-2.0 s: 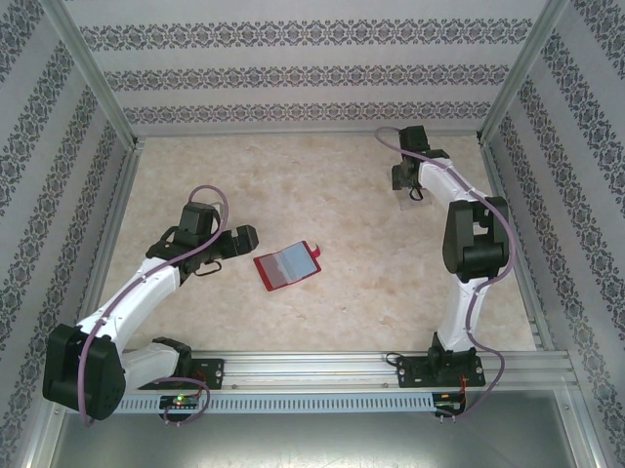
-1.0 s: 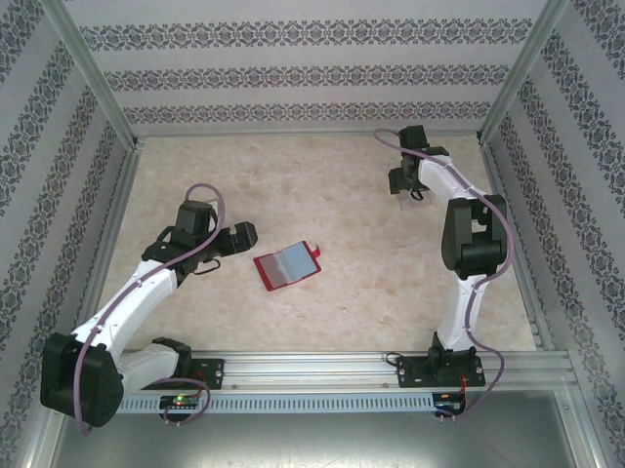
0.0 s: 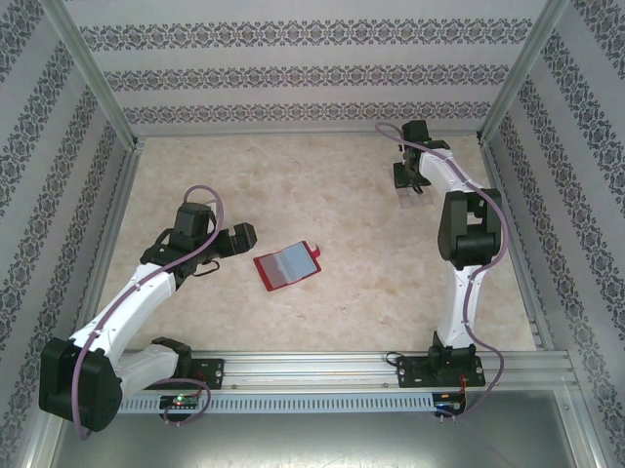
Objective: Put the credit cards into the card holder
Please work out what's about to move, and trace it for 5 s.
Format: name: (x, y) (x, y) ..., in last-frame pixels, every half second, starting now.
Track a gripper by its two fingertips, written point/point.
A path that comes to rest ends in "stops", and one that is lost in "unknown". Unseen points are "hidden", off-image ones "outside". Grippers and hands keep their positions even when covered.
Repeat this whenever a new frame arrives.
clear plastic card stand: (413, 188) (405, 191) (396, 193) (382, 202) (365, 210) (366, 209) (371, 208) (375, 207) stops
robot's left gripper: (221, 242)/(251, 235) (221, 242)/(251, 235) (218, 243)/(249, 235) (217, 245)/(248, 237) (218, 250)/(248, 243) (220, 252)/(251, 244) (221, 250)/(251, 242) (222, 251)/(252, 243) (224, 250)/(253, 241) (227, 236)/(252, 220) (228, 250)/(240, 219)
robot's right gripper: (404, 183)/(419, 181) (403, 184)/(413, 183) (393, 186)/(400, 186) (375, 197)/(382, 197) (358, 211)/(373, 209) (365, 208)/(380, 204) (370, 204)/(380, 200) (375, 202)/(376, 202) (376, 197)/(376, 197) (363, 195)/(363, 195) (294, 243)/(294, 243)

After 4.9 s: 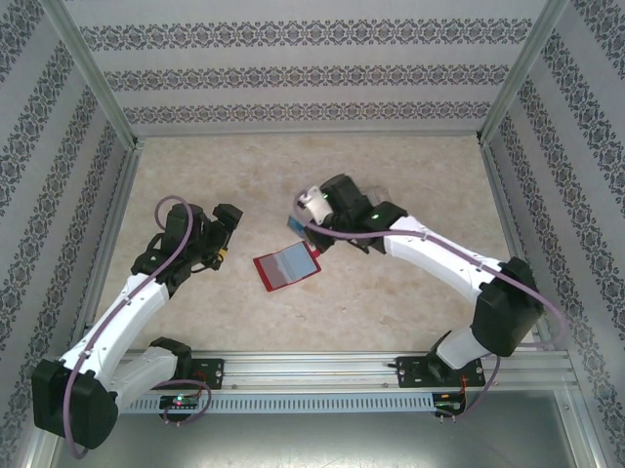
blue credit card: (300, 228) hidden hidden (276, 251) (282, 250) (290, 249) (292, 250) (292, 251) (292, 256) (291, 262) (290, 266)
robot's left gripper: (226, 246)/(240, 216) (242, 251)/(254, 228) (252, 245)/(255, 240) (254, 241)/(255, 241) (290, 229)/(291, 228) (299, 230)/(300, 230) (287, 225)/(304, 230) (244, 259)/(274, 255) (250, 280)/(269, 274) (255, 280)/(265, 277) (255, 280)/(263, 278)
robot's right gripper: (308, 230)/(308, 230) (272, 251)/(272, 251) (263, 252)/(263, 252) (277, 258)/(289, 244) (302, 238)/(310, 234) (296, 247)/(298, 246) (298, 248)/(298, 248) (299, 252)/(299, 252) (299, 261)/(299, 261) (297, 268)/(297, 268) (295, 268)/(295, 268)

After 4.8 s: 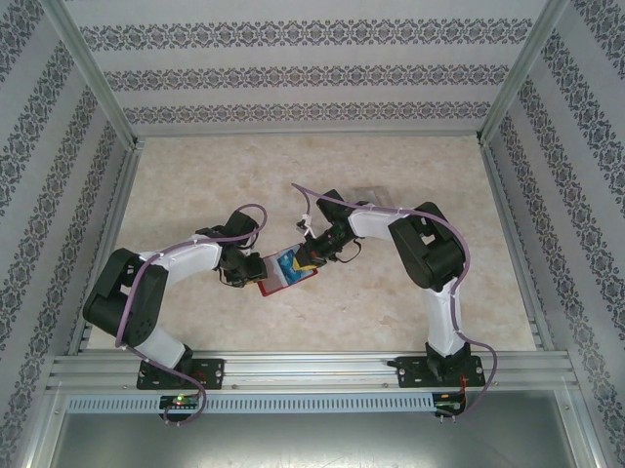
blue credit card: (291, 266) (289, 267) (287, 267) (285, 268) (281, 268) (278, 268) (275, 269) (273, 270) (269, 271) (267, 273) (265, 275)
red card holder: (284, 270) (284, 270) (284, 270) (284, 270) (279, 271) (275, 272) (274, 272) (272, 273) (269, 275) stops
robot's left gripper: (255, 280)/(263, 278) (255, 280)/(263, 278) (255, 280)/(263, 278) (254, 281)/(263, 278) (252, 280)/(261, 277) (243, 278)/(260, 273) (223, 285)/(248, 278) (223, 290)/(237, 286) (225, 289)/(234, 287) (231, 287)/(232, 287) (231, 287)/(232, 287)
robot's right gripper: (296, 268)/(296, 268) (293, 267)/(293, 267) (291, 270)/(291, 270) (289, 270)/(289, 270) (286, 269)/(286, 269) (280, 270)/(280, 270) (280, 270)/(280, 270) (277, 273)/(277, 273) (272, 273)/(272, 273) (270, 275)/(270, 275) (263, 277)/(268, 279)

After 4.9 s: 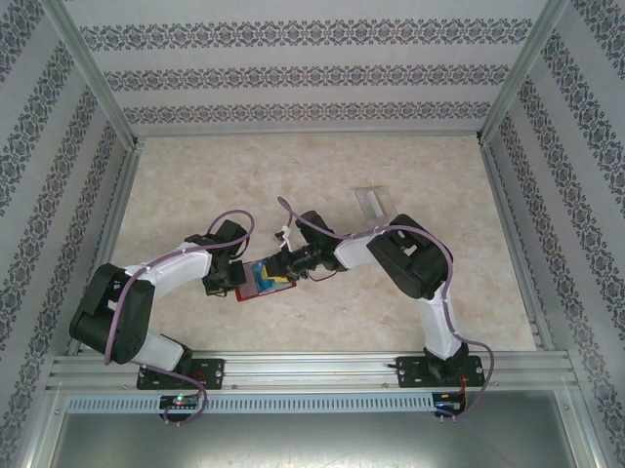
blue credit card: (265, 275) (268, 276) (271, 277) (274, 278) (278, 278) (274, 278) (273, 279) (272, 279) (270, 280) (265, 282) (261, 284)
red card holder: (265, 278) (268, 279) (271, 279) (274, 280) (277, 280) (270, 281) (270, 281) (270, 281) (270, 281) (267, 282) (266, 284)
robot's right gripper: (263, 277)/(267, 279) (272, 279)/(280, 280) (273, 282)/(279, 282) (274, 282)/(284, 281) (277, 283)/(288, 280) (268, 286)/(279, 283) (276, 284)/(287, 280) (273, 281)/(285, 278) (273, 282)/(282, 280) (270, 284)/(276, 283) (272, 282)/(272, 282)

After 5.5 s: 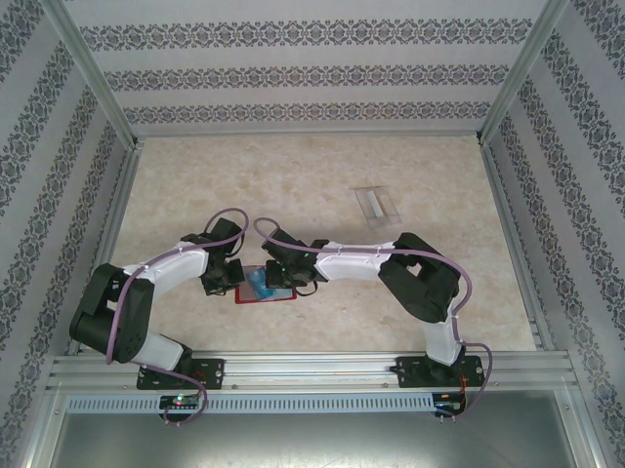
blue credit card: (262, 284) (264, 284) (267, 284) (269, 285) (269, 285) (272, 284) (280, 283) stops
red card holder: (266, 284) (267, 283) (268, 283) (269, 283) (269, 283) (271, 282) (281, 281) stops
robot's left gripper: (233, 289)/(234, 289) (233, 289)/(234, 289) (233, 288)/(235, 288) (233, 288)/(238, 286) (233, 288)/(238, 286) (233, 288)/(239, 286) (248, 284)/(256, 280) (252, 283)/(260, 279) stops
robot's right gripper: (273, 281)/(273, 281) (277, 276)/(284, 275) (275, 280)/(284, 272) (287, 293)/(286, 278) (283, 293)/(281, 279) (283, 292)/(283, 278) (277, 263)/(286, 259) (287, 283)/(297, 285) (287, 287)/(297, 289) (290, 286)/(301, 289) (286, 287)/(294, 289)

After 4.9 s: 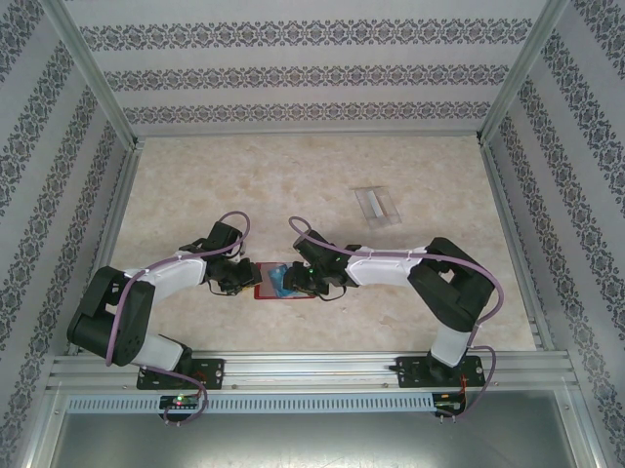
robot's right gripper: (287, 287)/(297, 289) (287, 286)/(289, 286) (293, 285)/(293, 285) (287, 285)/(287, 285) (287, 287)/(295, 290) (293, 285)/(304, 287) (291, 282)/(303, 283) (290, 280)/(295, 280) (284, 278)/(288, 277) (279, 282)/(282, 282) (276, 282)/(281, 282)

